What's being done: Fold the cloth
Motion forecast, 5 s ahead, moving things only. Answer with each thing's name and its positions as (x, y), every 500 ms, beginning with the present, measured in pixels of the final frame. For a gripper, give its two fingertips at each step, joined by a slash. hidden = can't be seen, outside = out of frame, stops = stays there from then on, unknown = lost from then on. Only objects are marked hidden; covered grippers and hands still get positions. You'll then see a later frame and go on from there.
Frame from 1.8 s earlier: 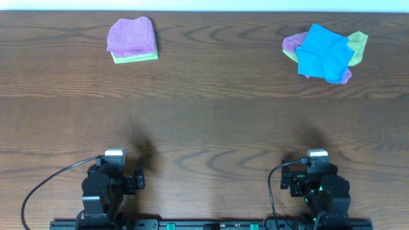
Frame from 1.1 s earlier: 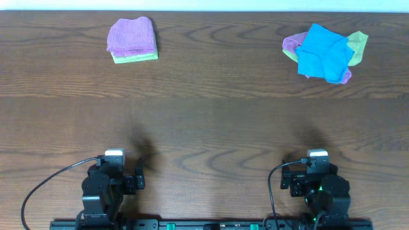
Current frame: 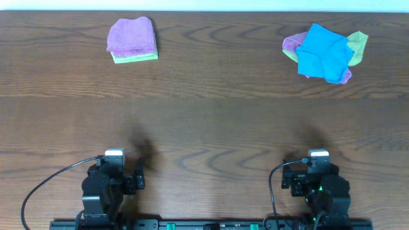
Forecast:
blue cloth: (324, 54) (324, 54) (324, 54) (324, 54) (324, 54) (322, 55) (321, 56) (302, 63) (254, 99) (229, 123) (223, 102)
robot's right gripper: (285, 161)/(318, 159) (303, 146)/(336, 154) (327, 78)/(362, 90) (328, 49)/(359, 59) (323, 51)/(352, 59) (311, 60)/(331, 64) (319, 63)/(319, 63) (308, 53)/(308, 53) (249, 92)/(249, 92) (233, 130)/(233, 130) (231, 126)/(231, 126)

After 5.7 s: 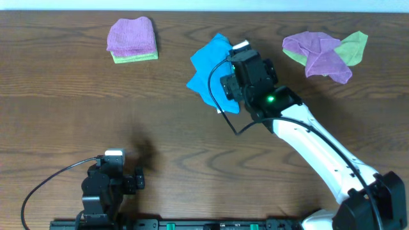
blue cloth: (216, 73) (216, 73) (216, 73) (216, 73) (216, 73) (214, 76) (208, 98) (215, 107) (229, 107) stops
robot's right gripper: (229, 79)/(259, 67) (215, 101)/(237, 87) (209, 104)/(227, 92) (213, 97)/(219, 93) (206, 99)/(217, 91) (211, 98)/(211, 98) (206, 89)/(206, 89) (240, 83)/(244, 82) (240, 90)/(263, 83) (222, 110)/(238, 99) (223, 111)/(234, 104)

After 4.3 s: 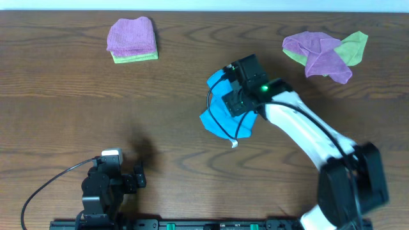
blue cloth: (229, 107) (229, 107) (229, 107) (229, 108) (229, 108) (229, 108) (230, 107) (237, 109) (246, 111) (254, 115) (263, 118)
robot's left gripper: (111, 159)/(141, 158) (111, 159)/(141, 158) (111, 159)/(141, 158) (111, 159)/(141, 157) (111, 159)/(141, 157) (111, 159)/(141, 157) (116, 162)/(141, 154) (128, 166)/(145, 152) (140, 168)/(152, 152) (147, 158)/(166, 143) (172, 142)/(192, 132)
robot's right gripper: (226, 105)/(244, 95) (222, 113)/(236, 103) (228, 106)/(228, 106) (221, 123)/(232, 114) (221, 123)/(232, 113) (226, 116)/(226, 115) (236, 88)/(236, 88) (273, 77)/(273, 77) (288, 88)/(288, 88) (309, 112)/(309, 112) (298, 120)/(309, 121)

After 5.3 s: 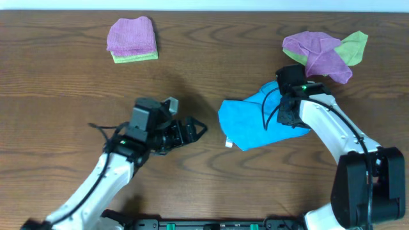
blue cloth: (263, 118) (263, 118) (263, 118) (263, 118) (262, 118) (259, 116) (254, 115) (248, 108) (242, 101) (231, 82) (220, 63)
robot's left gripper: (188, 136)/(207, 128) (212, 140)/(230, 131) (222, 140)/(239, 130) (230, 139)/(241, 132) (233, 139)/(240, 135) (231, 130)/(232, 130) (222, 124)/(222, 124) (222, 127)/(222, 127) (215, 107)/(215, 107) (195, 54)/(195, 54) (186, 38)/(186, 38)
robot's right gripper: (292, 118)/(303, 120) (291, 109)/(304, 112) (288, 111)/(301, 114) (288, 112)/(301, 115) (287, 114)/(300, 117) (283, 115)/(298, 116) (279, 121)/(296, 121) (283, 126)/(294, 126) (277, 116)/(277, 116) (276, 76)/(276, 76) (265, 45)/(265, 45)

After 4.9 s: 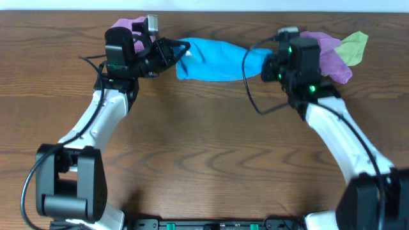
blue cloth: (220, 61) (218, 71) (215, 82) (213, 92) (208, 107) (206, 123) (204, 117) (201, 106) (199, 100) stops
robot's left gripper: (187, 43)/(187, 43) (184, 32)/(184, 32) (182, 66)/(182, 66) (175, 105)/(175, 104) (173, 137)/(173, 137) (174, 161)/(174, 161) (174, 143)/(174, 142) (164, 117)/(165, 117) (161, 100)/(161, 100) (162, 96)/(163, 96) (161, 95)/(161, 95)
robot's right gripper: (266, 52)/(266, 52) (265, 42)/(265, 42) (262, 70)/(262, 70) (258, 91)/(258, 91) (252, 113)/(252, 113) (255, 136)/(255, 136) (251, 109)/(251, 109) (242, 93)/(242, 93) (240, 82)/(240, 82) (240, 87)/(240, 87) (239, 84)/(241, 84)

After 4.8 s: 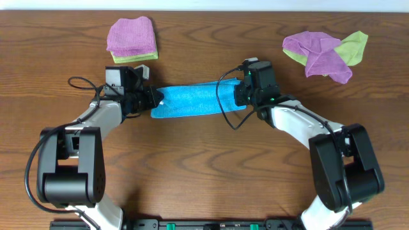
robot's left gripper: (162, 96)/(162, 96) (155, 96)/(164, 94) (146, 90)/(167, 84) (150, 93)/(172, 86) (161, 101)/(181, 92) (162, 105)/(181, 94) (177, 106)/(196, 95) (176, 106)/(193, 95) (175, 110)/(192, 100) (176, 105)/(188, 98) (180, 107)/(180, 107)
robot's right gripper: (240, 86)/(240, 86) (234, 81)/(248, 78) (237, 81)/(255, 79) (236, 93)/(255, 96) stops

